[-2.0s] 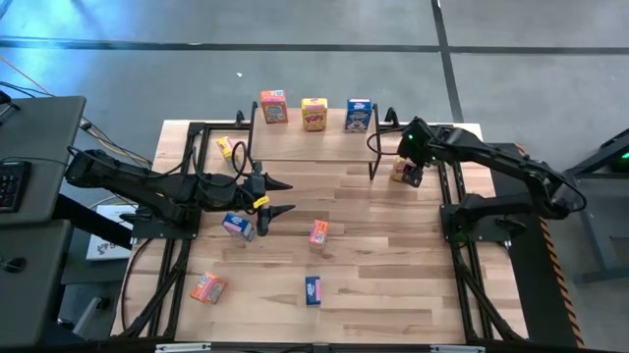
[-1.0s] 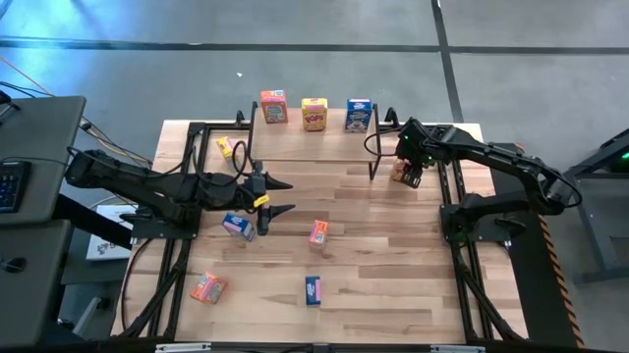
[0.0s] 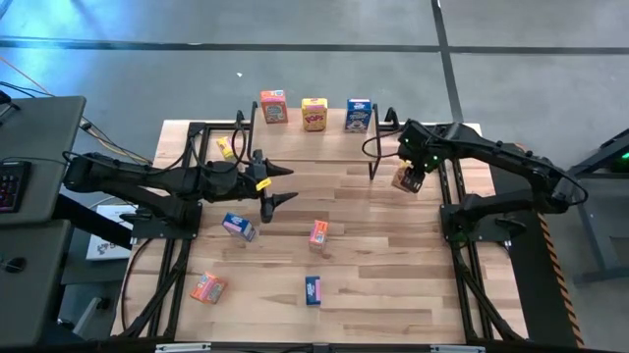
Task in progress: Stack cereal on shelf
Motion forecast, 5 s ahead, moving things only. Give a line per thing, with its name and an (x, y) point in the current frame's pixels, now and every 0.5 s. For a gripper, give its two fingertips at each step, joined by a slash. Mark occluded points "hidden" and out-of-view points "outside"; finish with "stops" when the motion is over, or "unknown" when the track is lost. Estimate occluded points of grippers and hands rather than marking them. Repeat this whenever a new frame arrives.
yellow Corn Pops cereal box: (405, 176) (399, 193) (378, 205) (366, 207) (355, 208) (346, 209) (343, 208) stops
robot's left gripper: (294, 172)/(298, 193) (294, 170)/(298, 191) (301, 174)/(304, 194) (318, 175)/(321, 195) (336, 186)/(337, 205) (339, 194)/(341, 212) (338, 192)/(340, 211) (340, 195)/(340, 213) (340, 192)/(341, 210) stops
robot's right gripper: (408, 177)/(413, 169) (404, 192)/(409, 183) (384, 204)/(386, 194) (372, 204)/(374, 194) (361, 209)/(363, 198) (353, 211)/(354, 201) (349, 211)/(350, 200) stops

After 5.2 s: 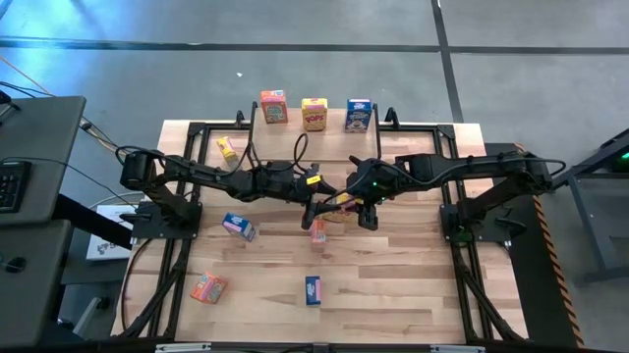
yellow Corn Pops cereal box: (340, 206) (339, 205) (337, 205) (330, 195) (322, 183) (314, 167) (311, 153) (312, 149) stops
robot's left gripper: (342, 195)/(341, 207) (342, 196)/(341, 207) (342, 196)/(341, 207) (341, 190)/(341, 202) (332, 176)/(331, 187) (304, 153)/(305, 165) (305, 140)/(306, 152) stops
robot's right gripper: (346, 210)/(347, 199) (347, 210)/(347, 199) (347, 212)/(347, 198) (350, 208)/(351, 190) (366, 196)/(366, 177) (386, 186)/(388, 166) (389, 201)/(390, 182) (395, 207)/(395, 189) (398, 211)/(398, 195) (398, 213)/(398, 197) (398, 221)/(395, 206)

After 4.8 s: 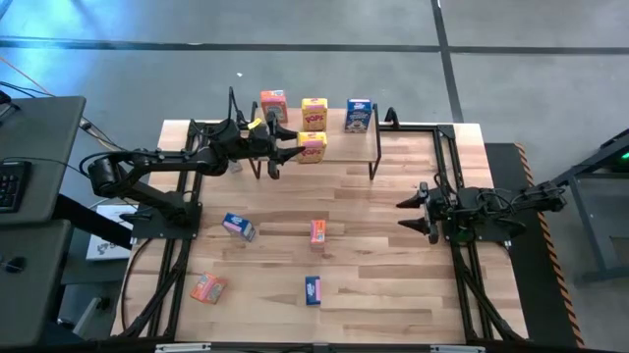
yellow Corn Pops cereal box: (312, 147) (311, 146) (311, 140) (312, 135) (313, 131) (314, 128) (316, 129) (316, 131) stops
robot's left gripper: (305, 136)/(306, 147) (304, 134)/(305, 146) (304, 129)/(306, 140) (311, 124)/(313, 135) (307, 118)/(309, 128) (307, 117)/(309, 127) (310, 118)/(312, 128) (311, 119)/(313, 130) (309, 116)/(313, 129) (307, 112)/(311, 127) (292, 115)/(297, 131)

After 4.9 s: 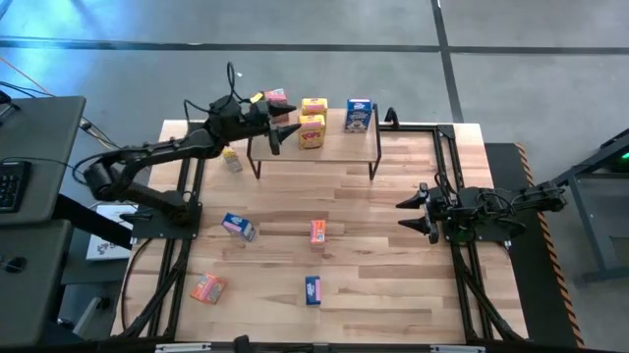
robot's left gripper: (296, 109)/(301, 124) (296, 126)/(302, 141) (301, 127)/(306, 142) (289, 129)/(295, 144) (277, 150)/(281, 166) (264, 176)/(265, 194) (249, 198)/(246, 216) (239, 208)/(236, 226) (235, 212)/(231, 230) (237, 213)/(235, 231) (240, 214)/(237, 231)

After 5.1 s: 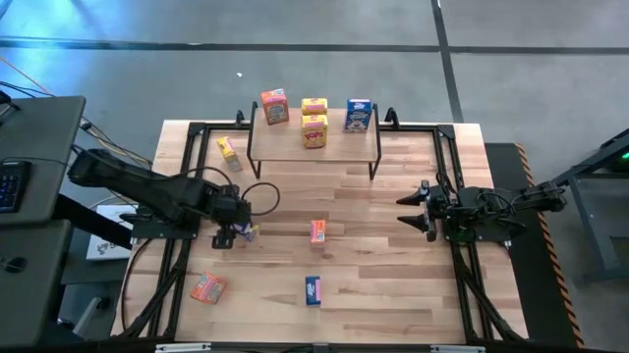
blue cereal box: (239, 227) (239, 227) (244, 228) (250, 227) (266, 217) (273, 202) (280, 196) (287, 193) (299, 183) (311, 182) (321, 184)
robot's left gripper: (240, 214)/(238, 231) (240, 218)/(238, 231) (243, 222)/(242, 233) (248, 221)/(247, 232) (262, 210)/(262, 222) (268, 194)/(268, 207) (268, 189)/(269, 202) (278, 186)/(278, 199) (285, 171)/(287, 185) (304, 174)/(304, 187) (314, 178)/(314, 191)
robot's right gripper: (397, 218)/(396, 203) (397, 216)/(396, 201) (397, 216)/(396, 201) (397, 216)/(396, 201) (397, 216)/(396, 199) (406, 207)/(403, 187) (423, 196)/(417, 176) (427, 191)/(421, 171) (406, 185)/(407, 164) (373, 191)/(377, 169) (347, 193)/(352, 171)

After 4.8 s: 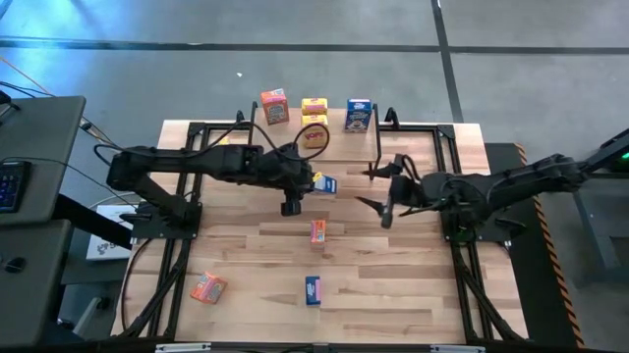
blue cereal box: (319, 183) (322, 185) (324, 186) (324, 186) (325, 186) (326, 186) (326, 186) (327, 185) (337, 169) (356, 150) (364, 144)
robot's left gripper: (311, 176)/(312, 189) (315, 178)/(316, 191) (317, 178)/(317, 191) (318, 178)/(318, 191) (317, 178)/(318, 191) (317, 178)/(318, 191) (318, 176)/(318, 192) (317, 171)/(318, 187) (307, 160)/(308, 178) (290, 150)/(292, 168) (285, 144)/(288, 161)
robot's right gripper: (356, 195)/(362, 173) (333, 197)/(337, 175) (319, 196)/(322, 174) (319, 195)/(321, 178) (322, 194)/(325, 177) (323, 193)/(325, 181) (323, 193)/(325, 181) (325, 192)/(327, 180) (341, 179)/(343, 166) (365, 153)/(368, 141) (371, 148)/(373, 137)

